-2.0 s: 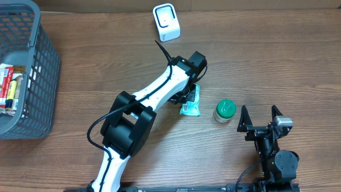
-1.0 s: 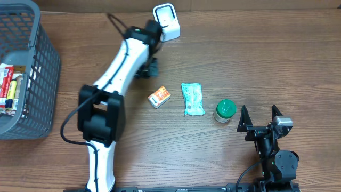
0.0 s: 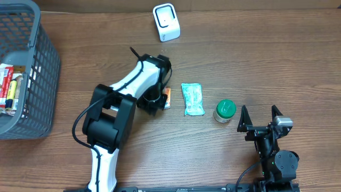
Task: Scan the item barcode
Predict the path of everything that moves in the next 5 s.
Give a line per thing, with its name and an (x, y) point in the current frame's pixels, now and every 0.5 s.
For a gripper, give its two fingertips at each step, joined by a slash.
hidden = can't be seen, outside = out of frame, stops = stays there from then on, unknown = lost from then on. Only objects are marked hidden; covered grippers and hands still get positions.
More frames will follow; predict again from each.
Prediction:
robot's left gripper: (152, 115)/(152, 115) (146, 95)/(157, 95) (157, 95)/(169, 96) (156, 98)/(166, 99) (155, 96)/(164, 96) (154, 92)/(164, 92) (154, 97)/(164, 97) (155, 97)/(164, 97) (159, 100)/(168, 101) (162, 100)/(165, 100) (170, 102)/(174, 102)

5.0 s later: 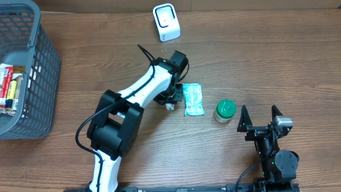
small orange box: (170, 99) (182, 101) stops
robot's left gripper: (170, 102)/(174, 102) (178, 104)/(188, 104) (175, 101)/(187, 101) (180, 87)/(187, 87) (202, 77)/(202, 77) (213, 90)/(213, 90) (207, 97)/(207, 97) (209, 94)/(210, 94) (210, 95)/(210, 95) (211, 95)/(211, 95) (210, 98)/(210, 98)

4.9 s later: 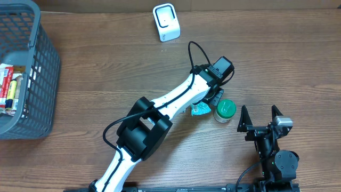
robot's left gripper: (210, 97)/(210, 97) (207, 101)/(207, 101) (215, 85)/(215, 85) (123, 9)/(131, 10) outside outside outside/(15, 75) outside/(11, 71) outside/(11, 61) outside/(18, 60) outside/(24, 69)

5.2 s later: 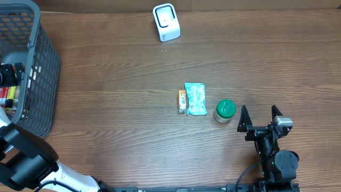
beige snack pouch: (17, 91) (17, 91) (17, 91) (18, 90) (20, 90) (17, 90) (8, 78) (3, 61) (11, 45) (95, 76) (147, 103)
red stick pack: (5, 86) (5, 86) (5, 86) (7, 86) (9, 84) hidden hidden hidden hidden (83, 78) hidden
yellow highlighter: (11, 94) (11, 94) (11, 94) (13, 93) (14, 91) (12, 89) hidden hidden hidden (87, 73) (144, 100)
robot's left gripper: outside/(24, 76) outside/(21, 91) outside/(22, 92) (1, 96)/(28, 92) (12, 95)/(25, 93) (14, 94)/(20, 93) (1, 86)/(7, 85) outside (6, 57)/(11, 54) (96, 82)/(100, 80) (143, 102)/(147, 102)

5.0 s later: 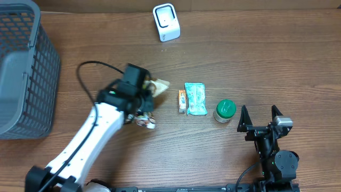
beige snack pouch: (147, 103) (152, 106) (156, 108) stops
yellow highlighter: (144, 100) (152, 106) (158, 111) stops
robot's left gripper: (143, 102)/(147, 102) (154, 109)/(162, 108) (148, 109)/(165, 107) (133, 87)/(153, 84) (87, 87)/(109, 79) (75, 90)/(101, 79) stops
robot's right gripper: (243, 107)/(271, 106) (243, 107)/(271, 106) (243, 107)/(271, 106) (243, 107)/(271, 106) (243, 107)/(271, 106) (243, 107)/(271, 106) (243, 107)/(271, 106) (243, 107)/(271, 106) (243, 107)/(271, 106) (235, 111)/(261, 106) (258, 112)/(291, 107)

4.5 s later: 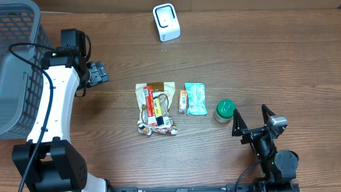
robot's right gripper: (235, 111)/(261, 106) (258, 112)/(291, 107) (262, 92)/(298, 94) (236, 86)/(265, 92) (230, 82)/(257, 89) (233, 76)/(260, 86) (224, 94)/(249, 104) (213, 103)/(237, 111) (212, 108)/(236, 113) (212, 108)/(236, 112) (213, 107)/(236, 110)

